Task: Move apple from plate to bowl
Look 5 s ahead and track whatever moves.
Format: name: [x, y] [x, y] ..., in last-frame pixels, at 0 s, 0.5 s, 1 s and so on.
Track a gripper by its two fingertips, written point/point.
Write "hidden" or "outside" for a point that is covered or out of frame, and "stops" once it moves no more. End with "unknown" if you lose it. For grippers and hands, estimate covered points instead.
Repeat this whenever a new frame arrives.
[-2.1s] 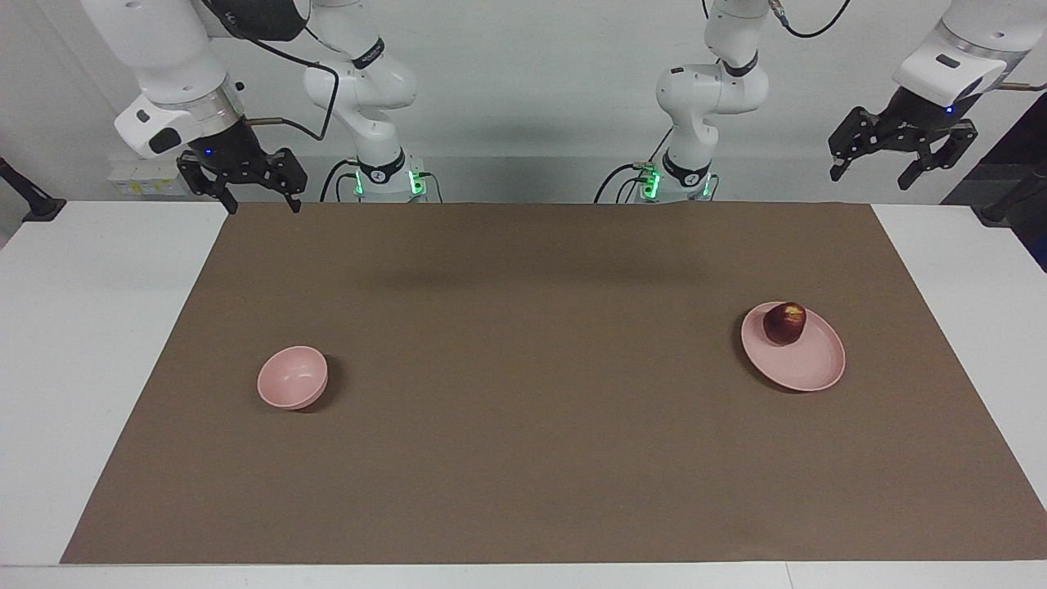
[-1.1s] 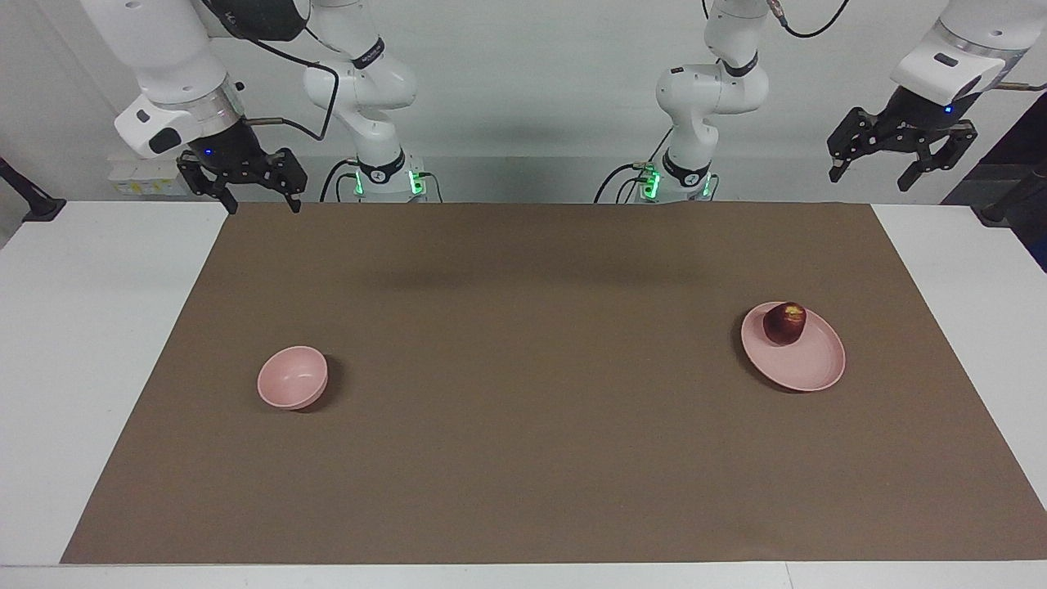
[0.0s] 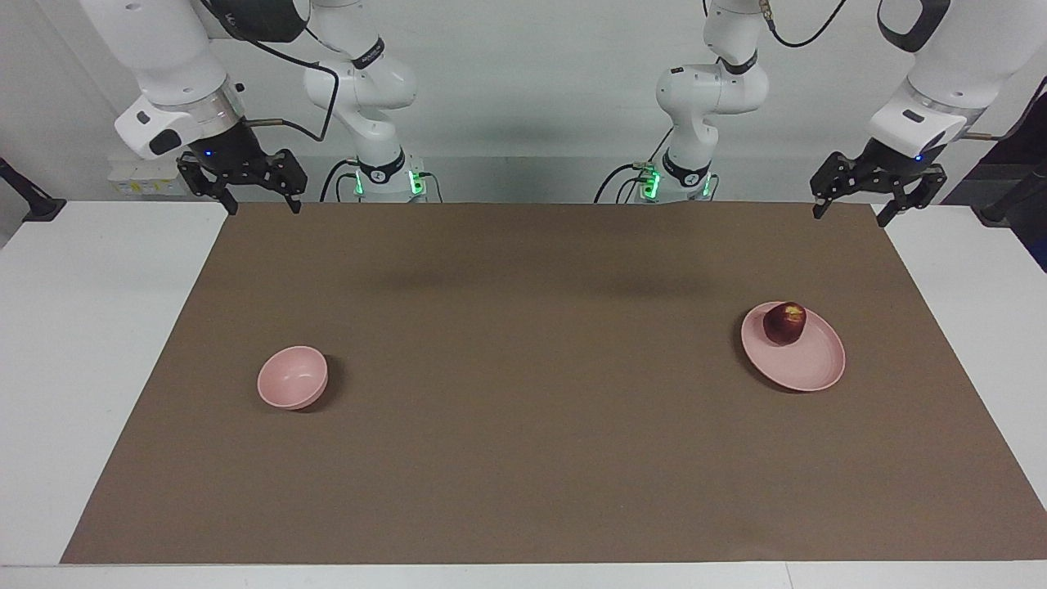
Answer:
dark red apple: [784, 322] [784, 322] [784, 322] [784, 322] [784, 324] [789, 326] [779, 323] [729, 314] [685, 308] [650, 300] [603, 292]
robot's left gripper: [818, 219]/[878, 225] [795, 264]/[848, 270] [776, 294]/[824, 298] [769, 324]/[814, 326] [769, 329]/[807, 331] [772, 331]/[807, 333] [772, 319]/[809, 322] [709, 314]/[739, 321] [666, 306]/[687, 315] [627, 289]/[642, 301] [580, 287]/[596, 298]
robot's right gripper: [236, 210]/[295, 209] [231, 203]/[291, 202] [234, 203]/[294, 202] [243, 203]/[302, 202] [274, 200]/[328, 203] [323, 203]/[369, 212] [357, 212]/[397, 225] [421, 228]/[449, 248] [465, 235]/[487, 261] [510, 277]/[525, 309] [554, 291]/[566, 325]

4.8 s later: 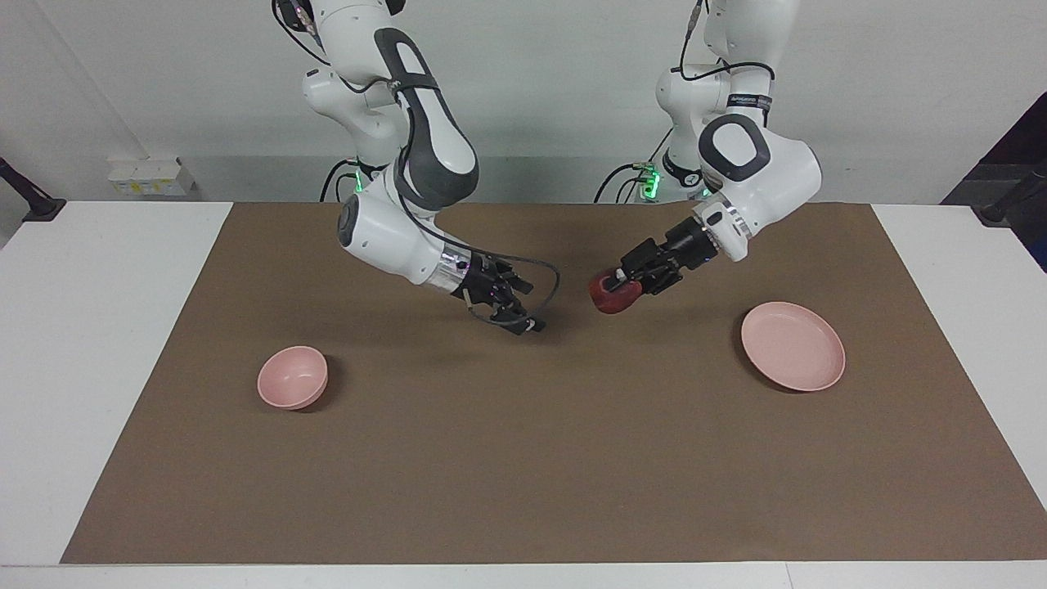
dark red apple: [613, 293] [586, 290] [587, 289] [584, 286] [584, 287] [575, 290] [552, 298] [464, 329] [355, 356] [273, 364] [288, 373]
robot's left gripper: [595, 289]/[609, 300] [580, 287]/[595, 299] [580, 289]/[596, 300] [570, 286]/[587, 297] [570, 287]/[588, 298] [571, 278]/[593, 294] [581, 281]/[604, 296] [623, 289]/[659, 304] [697, 283]/[745, 296] [759, 246]/[816, 255] [805, 192]/[868, 198]
robot's right gripper: [543, 294]/[553, 329] [556, 286]/[569, 320] [566, 274]/[578, 309] [578, 268]/[589, 301] [579, 270]/[590, 300] [573, 275]/[583, 305] [530, 293]/[542, 320] [450, 324]/[463, 349] [355, 347]/[376, 369] [266, 353]/[289, 371] [286, 362]/[310, 380]

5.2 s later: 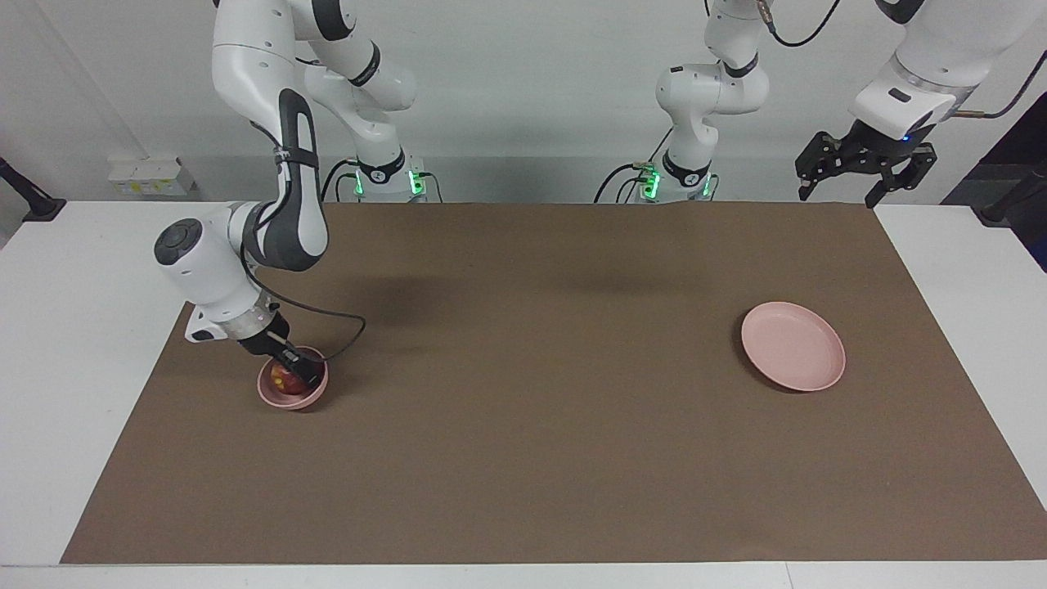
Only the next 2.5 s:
robot's left gripper: [806, 196]/[867, 203] [815, 200]/[877, 205] [823, 201]/[884, 204] stops
robot's right gripper: [290, 366]/[314, 384] [275, 356]/[307, 375] [228, 316]/[278, 325] [240, 237]/[296, 241] [238, 196]/[296, 199] [238, 200]/[295, 203]

